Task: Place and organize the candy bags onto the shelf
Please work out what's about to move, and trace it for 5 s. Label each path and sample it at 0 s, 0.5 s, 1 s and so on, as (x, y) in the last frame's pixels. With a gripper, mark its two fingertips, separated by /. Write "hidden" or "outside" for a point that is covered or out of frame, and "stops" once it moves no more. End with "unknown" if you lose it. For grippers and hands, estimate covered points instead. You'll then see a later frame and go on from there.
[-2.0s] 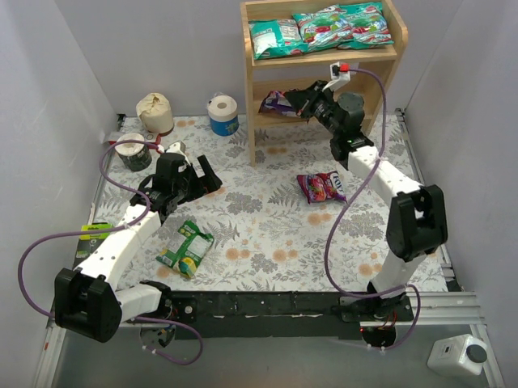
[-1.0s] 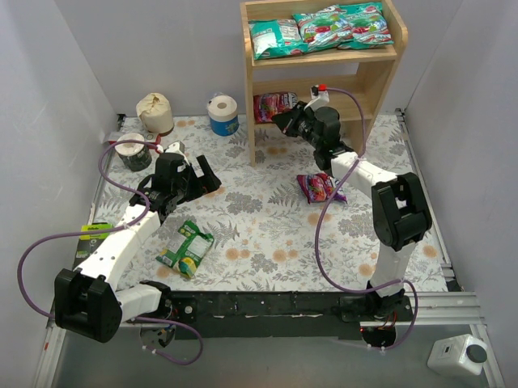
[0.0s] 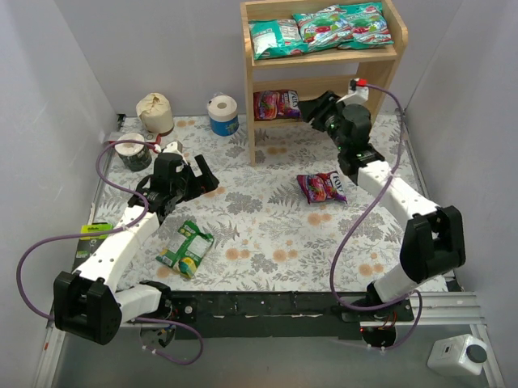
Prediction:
purple candy bag: (321, 187) (321, 187) (321, 187) (321, 187) (321, 187) (321, 187) (321, 187) (321, 187) (320, 179) (321, 158) (328, 133)
robot's right gripper: (299, 103)/(309, 107) (292, 112)/(303, 117) (266, 123)/(276, 130) (264, 118)/(273, 125) (325, 144)/(341, 156) (331, 195)/(339, 213) (331, 189)/(333, 208) (321, 190)/(321, 202) (323, 196)/(323, 196) (320, 156)/(320, 156) (331, 133)/(331, 133)

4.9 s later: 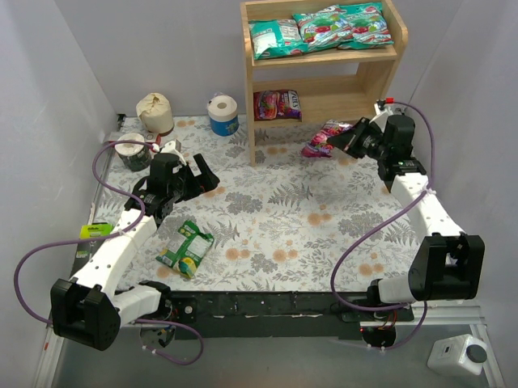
purple candy bag: (327, 139) (334, 109) (341, 109) (335, 107) (326, 101) (316, 99) (316, 96) (319, 96) (323, 98) stops
robot's right gripper: (329, 139)/(329, 139) (334, 101)/(334, 101) (347, 116)/(347, 116) (341, 112)/(341, 112) (334, 101)/(334, 101) (325, 95)/(326, 95) (325, 86)/(330, 87) (327, 91)/(335, 93) (330, 82)/(345, 85) (337, 93)/(354, 97) (332, 110)/(338, 114)

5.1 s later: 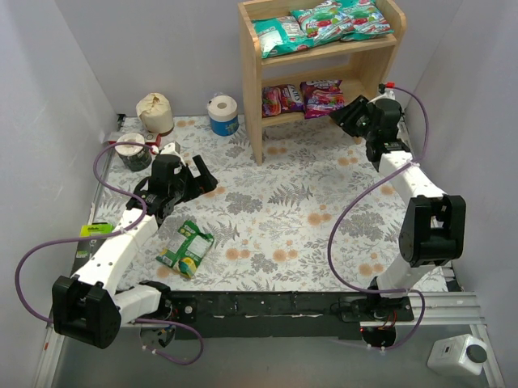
green and yellow candy bag: (185, 249) (185, 249) (185, 249) (185, 249) (185, 249) (187, 248) (213, 238) (275, 197) (287, 179) (277, 161) (272, 159)
robot's left gripper: (191, 191)/(216, 180) (190, 191)/(215, 180) (190, 191)/(215, 180) (184, 189)/(209, 177) (166, 186)/(191, 169) (162, 186)/(187, 169) (175, 185)/(200, 171) (220, 183)/(239, 171) (255, 157)/(263, 150) (261, 158)/(261, 149) (271, 162)/(271, 159)
robot's right gripper: (331, 113)/(336, 117) (328, 103)/(332, 105) (321, 119)/(337, 125) (251, 217)/(264, 214) (203, 255)/(218, 253) (195, 251)/(207, 253) (234, 239)/(234, 239) (281, 185)/(281, 185) (294, 173)/(294, 173) (290, 156)/(290, 156) (284, 154)/(284, 154)

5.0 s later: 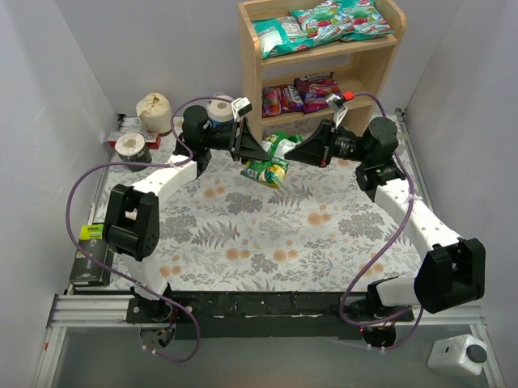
green and yellow candy bag: (271, 159) (269, 144) (282, 132) (294, 128) (296, 127) (299, 125) (325, 110) (353, 77) (359, 72) (352, 76) (354, 82)
robot's left gripper: (271, 162)/(271, 159) (261, 141)/(262, 139) (285, 131)/(286, 128) (293, 129)/(294, 126) (292, 129)/(294, 126) (293, 129)/(295, 126) (278, 142)/(290, 121) (253, 141)/(269, 125) (242, 142)/(259, 127) stops
robot's right gripper: (284, 154)/(284, 154) (290, 150)/(297, 151) (289, 146)/(301, 153) (300, 137)/(309, 147) (299, 136)/(303, 141) (296, 135)/(298, 137) (314, 126)/(314, 126) (353, 80)/(353, 80) (359, 73)/(359, 73) (353, 80)/(353, 80) (358, 96)/(358, 96)

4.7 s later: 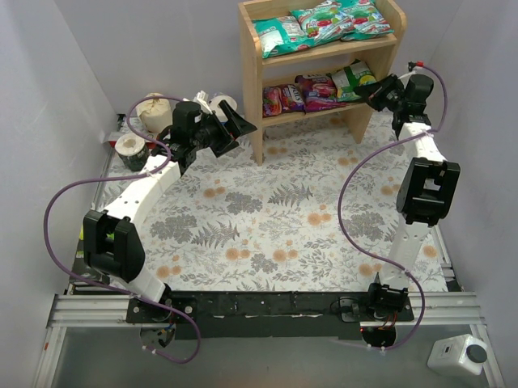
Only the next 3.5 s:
robot's left gripper: (239, 143)/(256, 128) (238, 144)/(255, 128) (238, 147)/(255, 131) (238, 147)/(255, 131) (238, 147)/(255, 132) (235, 148)/(253, 133) (229, 146)/(249, 133) (211, 146)/(235, 134)
robot's right gripper: (357, 89)/(357, 89) (357, 95)/(357, 95) (350, 90)/(351, 94) (348, 92)/(354, 102) (360, 106)/(361, 107) (365, 95)/(365, 95) (362, 98)/(371, 113) (359, 151)/(378, 161)

